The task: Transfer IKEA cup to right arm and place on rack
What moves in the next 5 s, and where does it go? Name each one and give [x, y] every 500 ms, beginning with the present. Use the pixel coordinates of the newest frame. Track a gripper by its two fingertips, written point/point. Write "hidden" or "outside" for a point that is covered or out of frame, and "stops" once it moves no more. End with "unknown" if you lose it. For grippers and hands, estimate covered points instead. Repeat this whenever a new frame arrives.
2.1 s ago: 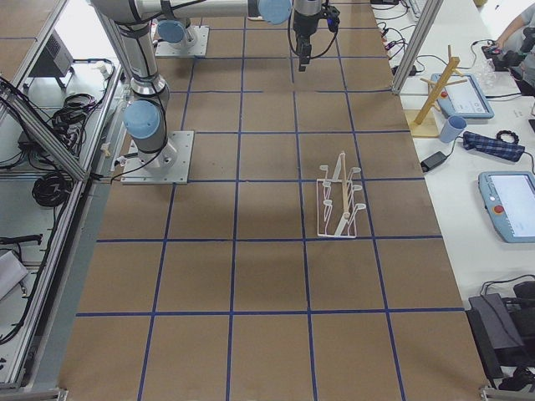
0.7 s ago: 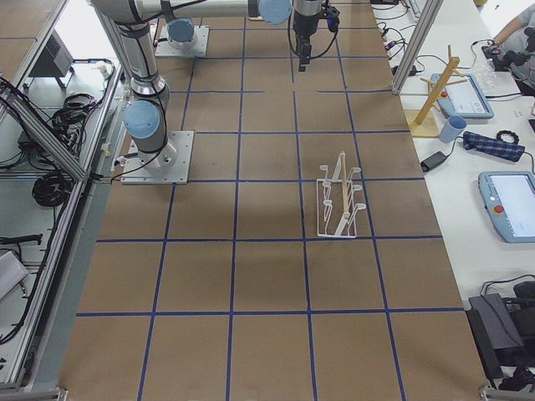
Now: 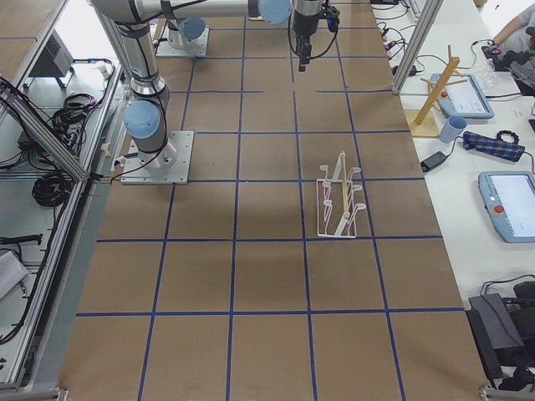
robot's left gripper: outside outside outside outside outside outside [281, 1]/[277, 3] [279, 2]/[279, 2] outside outside outside

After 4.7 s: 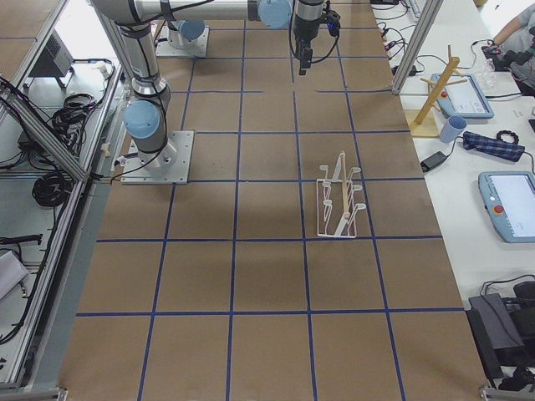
robot's left gripper: outside outside [311, 6]/[311, 6] [307, 12]/[308, 12] [306, 14]/[306, 13] stops
robot's right gripper: [298, 58]/[302, 75] [298, 57]/[305, 75] [297, 45]/[308, 65] [301, 40]/[318, 58] [303, 31]/[327, 38] [292, 27]/[316, 28] [288, 15]/[312, 13] [297, 11]/[321, 10] [304, 13]/[327, 13] [301, 14]/[324, 16] [298, 16]/[318, 18]

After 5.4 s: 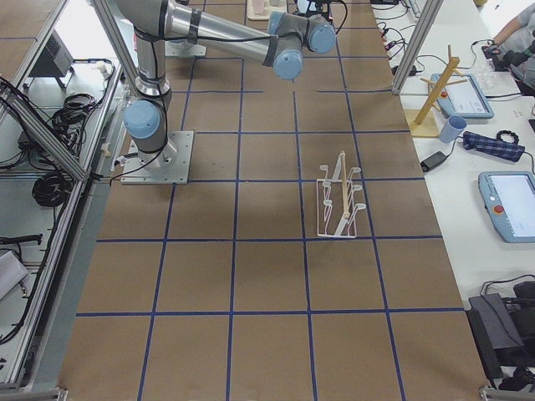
light blue cup: hidden hidden hidden hidden [308, 74] [312, 106] [316, 136] [321, 152] [323, 156] [325, 160] [324, 165]
robot's left gripper: [305, 17]/[306, 16] [304, 18]/[307, 12] [301, 18]/outside [302, 3]/outside outside outside outside outside outside outside outside
robot's right gripper: [299, 14]/[316, 16] [299, 12]/[316, 14] [299, 11]/[315, 12] [296, 34]/[312, 35] [299, 75]/[317, 75] [298, 112]/[316, 114] [305, 142]/[324, 144] [311, 152]/[331, 155] [314, 156]/[333, 158] [315, 159]/[335, 162] [316, 161]/[335, 164]

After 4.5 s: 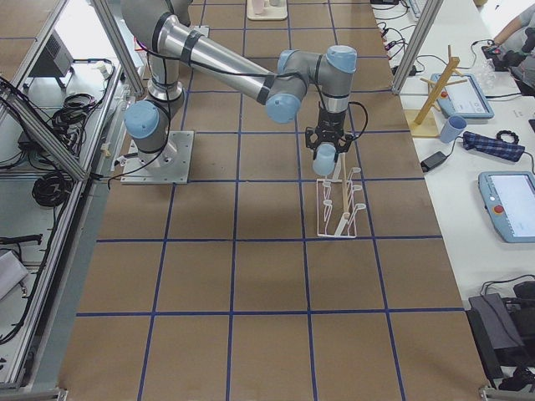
light blue cup: [325, 160] [324, 165] [323, 170] stops
robot's right gripper: [315, 159]/[335, 161] [316, 161]/[335, 164] [313, 161]/[338, 165] [317, 155]/[344, 158] [317, 111]/[342, 119] [307, 53]/[323, 68] [308, 49]/[314, 66] [310, 56]/[313, 72] stops

